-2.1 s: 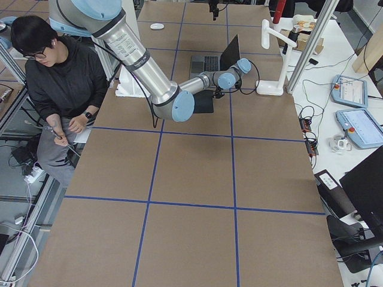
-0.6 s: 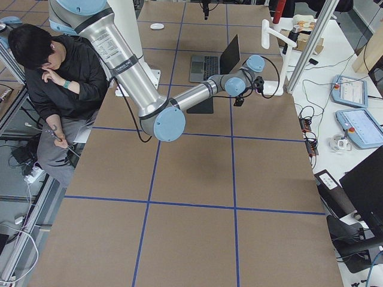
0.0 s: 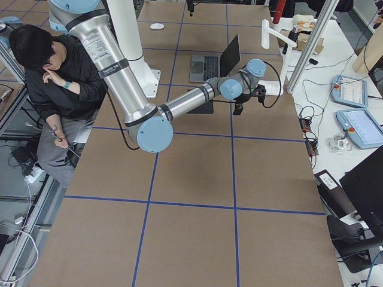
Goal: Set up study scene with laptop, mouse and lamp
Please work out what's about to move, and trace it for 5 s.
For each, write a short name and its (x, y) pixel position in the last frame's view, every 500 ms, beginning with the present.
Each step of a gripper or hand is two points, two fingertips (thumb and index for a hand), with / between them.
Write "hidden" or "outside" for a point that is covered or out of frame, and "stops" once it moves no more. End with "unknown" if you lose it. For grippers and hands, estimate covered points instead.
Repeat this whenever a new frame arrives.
hand on the left: (64, 141)/(66, 148) (64, 141)/(66, 148) (64, 141)/(66, 148) (64, 141)/(67, 148) (64, 141)/(67, 147) (64, 141)/(67, 147) (63, 141)/(66, 147) (63, 140)/(66, 146) (67, 140)/(70, 146) (70, 140)/(73, 145) (74, 142)/(77, 147)
hand on the right: (47, 75)/(43, 68) (58, 99)/(56, 100) (70, 119)/(69, 126) (81, 129)/(82, 136) (84, 130)/(82, 137) (84, 132)/(83, 139) (80, 134)/(80, 142) (77, 135)/(76, 143) (76, 135)/(76, 144) (76, 135)/(75, 146) (73, 134)/(73, 143)
robot's left gripper: (188, 9)/(190, 15) (179, 13)/(181, 18) (174, 13)/(175, 18) (171, 14)/(172, 18) (166, 21)/(167, 27) (164, 18)/(164, 24) (162, 18)/(163, 24) (159, 19)/(159, 25) (157, 20)/(157, 26) stops
robot's right gripper: (235, 100)/(235, 114) (232, 106)/(232, 120) (230, 106)/(230, 120) (228, 107)/(228, 121) (227, 109)/(226, 122) stops

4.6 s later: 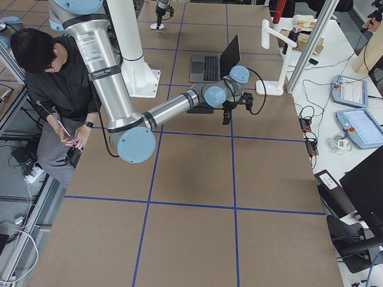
white computer mouse: (157, 26) (157, 26) (157, 26) (157, 26) (156, 25) (156, 25) (155, 24) (158, 24) (163, 25) (170, 27) (177, 29)
hand on the right: (75, 135)/(75, 146) (73, 134)/(72, 142) (71, 133)/(71, 140) (73, 135)/(73, 143) (75, 136)/(75, 145) (77, 136)/(76, 147) (76, 134)/(74, 144) (73, 130)/(70, 139) (70, 128)/(69, 138) (69, 128)/(71, 139) (68, 128)/(72, 140)
robot's left gripper: (157, 22)/(157, 28) (157, 22)/(156, 28) (156, 22)/(155, 28) (155, 24)/(155, 28) (155, 24)/(154, 27) (154, 23)/(153, 27) (152, 22)/(153, 25) (154, 22)/(155, 25) (159, 25)/(160, 26) (170, 29)/(170, 31) (176, 28)/(176, 30)
robot's right gripper: (224, 111)/(224, 124) (224, 111)/(224, 124) (224, 111)/(224, 125) (224, 112)/(224, 125) (224, 112)/(224, 125) (223, 112)/(224, 125) (223, 112)/(223, 126) (222, 114)/(223, 127) (222, 116)/(222, 129) stops

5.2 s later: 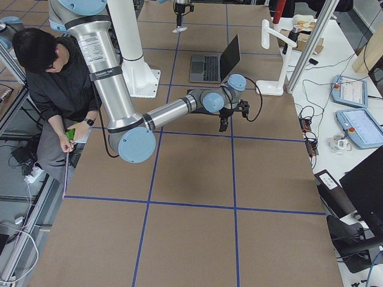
white computer mouse: (180, 29) (189, 34) (194, 39) (197, 46) (196, 60) (198, 70) (201, 80) (204, 89) (202, 91) stops
hand on the left: (71, 146)/(69, 152) (74, 146)/(73, 151) (75, 147)/(73, 151) (75, 147)/(74, 151) (76, 145)/(77, 150) (75, 144)/(76, 150) (73, 144)/(74, 150) (71, 144)/(71, 150) stops
robot's left gripper: (179, 29)/(179, 31) (187, 33)/(187, 35) (194, 38)/(195, 41) (193, 47)/(194, 51) (193, 61)/(195, 65) (197, 72)/(199, 77) (199, 81)/(201, 86) (201, 86)/(202, 92) (200, 87)/(200, 94) (198, 89)/(198, 95) (198, 90)/(198, 96)
robot's right gripper: (221, 118)/(221, 131) (221, 118)/(221, 131) (221, 118)/(221, 131) (223, 120)/(223, 133) (228, 135)/(229, 149) (228, 149)/(230, 165) (228, 152)/(230, 168) stops

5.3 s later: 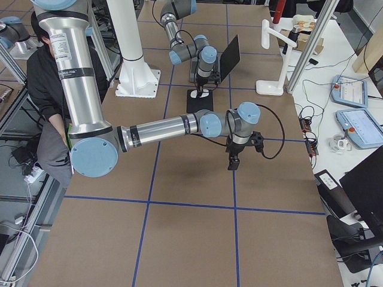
robot's left gripper: (198, 90)/(198, 97) (199, 89)/(198, 98) (199, 88)/(199, 98) (201, 84)/(201, 94) (203, 66)/(203, 74) (202, 36)/(199, 44) (213, 14)/(211, 22) outside/(220, 3) outside outside outside
robot's right gripper: (228, 152)/(230, 169) (228, 152)/(230, 169) (227, 152)/(230, 169) (227, 154)/(229, 170) (227, 158)/(228, 175) (228, 164)/(229, 181) (227, 165)/(227, 183) (221, 171)/(219, 189) (211, 181)/(208, 201) (205, 185)/(200, 205) (202, 187)/(196, 207)

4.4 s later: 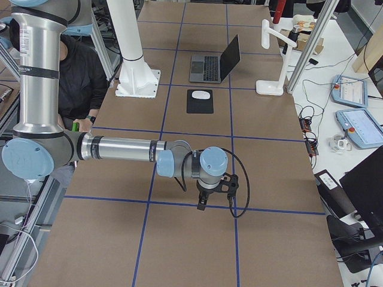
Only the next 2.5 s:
robot's right gripper: (206, 184)/(202, 204) (203, 186)/(197, 207) (199, 188)/(191, 209) (197, 189)/(188, 210) (197, 189)/(188, 210) (197, 192)/(189, 213)

